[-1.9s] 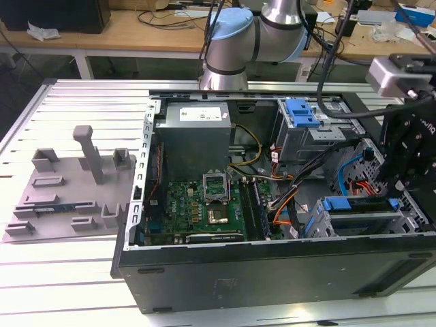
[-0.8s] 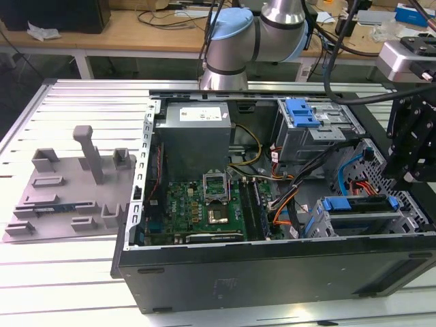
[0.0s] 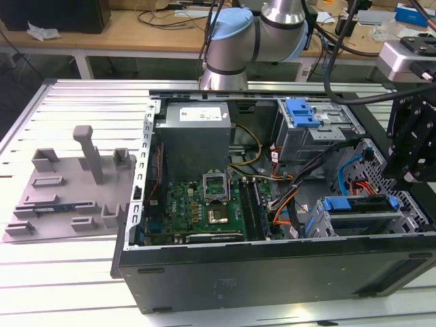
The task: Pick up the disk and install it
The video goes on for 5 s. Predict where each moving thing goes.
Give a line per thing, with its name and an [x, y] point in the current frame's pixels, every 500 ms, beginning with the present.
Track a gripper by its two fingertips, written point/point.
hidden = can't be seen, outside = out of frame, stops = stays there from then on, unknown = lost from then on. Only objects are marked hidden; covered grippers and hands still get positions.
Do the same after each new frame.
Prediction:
gripper: [390, 172]/[399, 187] [390, 170]/[398, 184] [387, 158]/[396, 170] [383, 149]/[392, 159] [388, 152]/[400, 160] [389, 154]/[400, 161] [388, 150]/[399, 156] [384, 150]/[394, 155] [379, 146]/[389, 151] [373, 141]/[382, 146] [368, 145]/[377, 149]

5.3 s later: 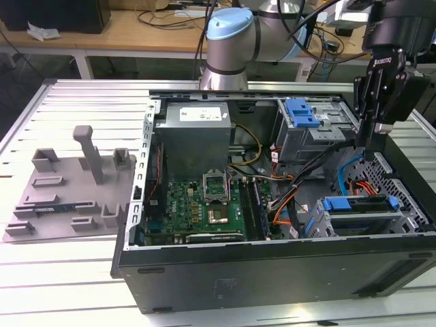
gripper: [365, 146]/[374, 150] [364, 148]/[373, 152] [365, 149]/[371, 152] [366, 150]/[370, 152] [366, 151]/[370, 153] [365, 152]/[370, 153] [365, 152]/[368, 153] [365, 152]/[367, 153] [364, 154]/[366, 155] [364, 158]/[366, 159] [364, 161]/[366, 163]

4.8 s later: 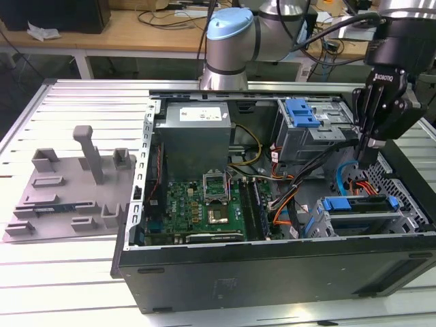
gripper: [364, 160]/[366, 161] [363, 162]/[365, 164] [362, 164]/[364, 166] [361, 163]/[362, 166] [360, 161]/[362, 163] [364, 167]/[365, 170] [363, 165]/[364, 168] [363, 167]/[365, 170] [365, 172]/[366, 175] [366, 178]/[368, 181] [366, 182]/[367, 185]

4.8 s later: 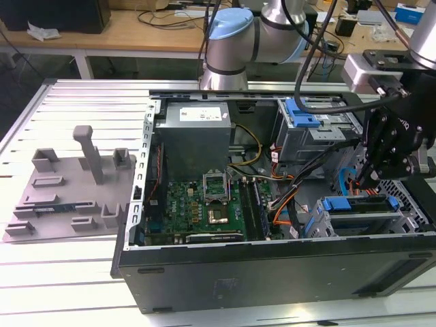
gripper: [365, 180]/[367, 183] [367, 184]/[368, 188] [366, 185]/[368, 189] stops

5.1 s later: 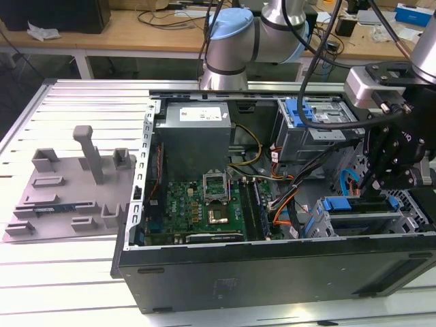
gripper: [367, 189]/[369, 192] [367, 189]/[369, 193] [367, 190]/[369, 193] [366, 191]/[368, 194] [366, 192]/[368, 195] [365, 193]/[367, 196] [365, 194]/[367, 197] [365, 195]/[366, 199] [371, 180]/[377, 191] [372, 178]/[378, 189] [375, 183]/[375, 184]

